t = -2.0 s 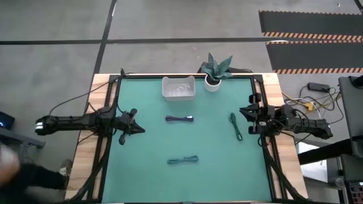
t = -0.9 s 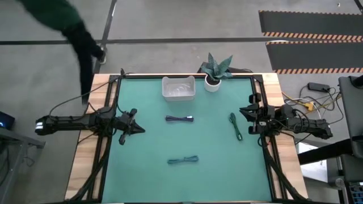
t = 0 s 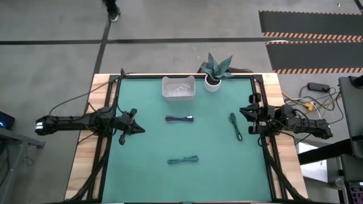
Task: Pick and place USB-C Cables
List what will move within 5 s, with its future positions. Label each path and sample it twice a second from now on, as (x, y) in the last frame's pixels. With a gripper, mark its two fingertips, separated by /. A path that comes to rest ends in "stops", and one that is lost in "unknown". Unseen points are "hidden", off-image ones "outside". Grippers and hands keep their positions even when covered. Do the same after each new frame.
robot's left gripper: (145, 132)/(145, 132) (145, 132)/(145, 132) (145, 132)/(145, 132) (141, 125)/(141, 125) (132, 119)/(132, 119) (130, 117)/(130, 117) (138, 118)/(138, 118) (146, 118)/(146, 118) (146, 118)/(146, 118) (145, 116)/(145, 116) (143, 115)/(143, 115)
robot's right gripper: (242, 110)/(242, 110) (242, 110)/(242, 110) (242, 110)/(242, 110) (242, 110)/(242, 110) (242, 110)/(242, 110) (240, 105)/(240, 104) (227, 99)/(227, 98) (205, 97)/(205, 96) (188, 97)/(188, 96) (179, 102)/(179, 101) (179, 109)/(179, 108)

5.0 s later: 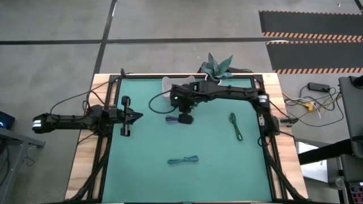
robot's right gripper: (179, 109)/(179, 108) (179, 119)/(179, 118) (175, 121)/(175, 120) (173, 123)/(173, 117) (172, 124)/(172, 118) (171, 125)/(171, 119) (171, 125)/(171, 119) (170, 128)/(169, 122) (172, 124)/(172, 119) (175, 123)/(175, 118) (175, 123)/(175, 121)

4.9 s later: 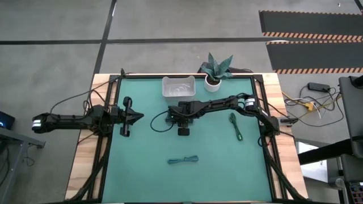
purple bundled USB-C cable: (179, 120) (179, 120) (179, 118) (179, 110) (179, 97) (179, 88) (177, 84) stops
robot's right gripper: (175, 123)/(175, 121) (175, 123)/(175, 122) (176, 121)/(176, 120) (178, 112)/(178, 112) (178, 97)/(178, 96) (178, 87)/(178, 86) (176, 84)/(176, 83) stops

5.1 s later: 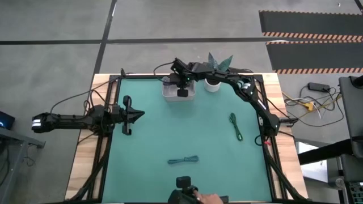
robot's right gripper: (174, 83)/(174, 82) (175, 84)/(175, 83) (177, 84)/(177, 84) (177, 85)/(177, 84) (176, 85)/(176, 84) (176, 85)/(176, 84) (176, 86)/(176, 85) (176, 85)/(176, 84) (176, 86)/(176, 83) (177, 83)/(177, 80) (181, 95)/(181, 93)

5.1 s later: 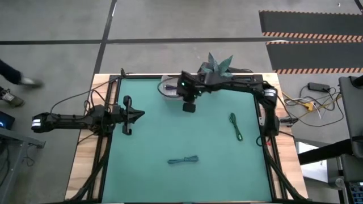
robot's left gripper: (145, 113)/(145, 113) (147, 114)/(147, 114) (148, 112)/(148, 112) (152, 111)/(152, 111) (157, 110)/(157, 110) (164, 111)/(164, 111) (171, 119)/(171, 119) (152, 128)/(152, 128) (129, 128)/(129, 128) (128, 127)/(130, 128) (129, 122)/(135, 124)
robot's right gripper: (181, 98)/(181, 96) (192, 100)/(192, 99) (194, 90)/(194, 89) (203, 88)/(204, 88) (222, 93)/(222, 92) (236, 93)/(236, 92) (242, 91)/(243, 90) (244, 90)/(244, 90) (243, 91)/(244, 90) (241, 91)/(241, 90) (238, 91)/(238, 90)

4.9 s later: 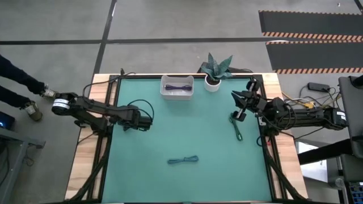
robot's left gripper: (129, 122)/(134, 124) (129, 122)/(135, 124) (128, 121)/(134, 123) (127, 122)/(133, 124) (126, 120)/(132, 121) (127, 119)/(133, 120) (126, 120)/(132, 121) (126, 120)/(132, 121) (128, 120)/(132, 121) (132, 120)/(135, 121) (148, 113)/(150, 115)

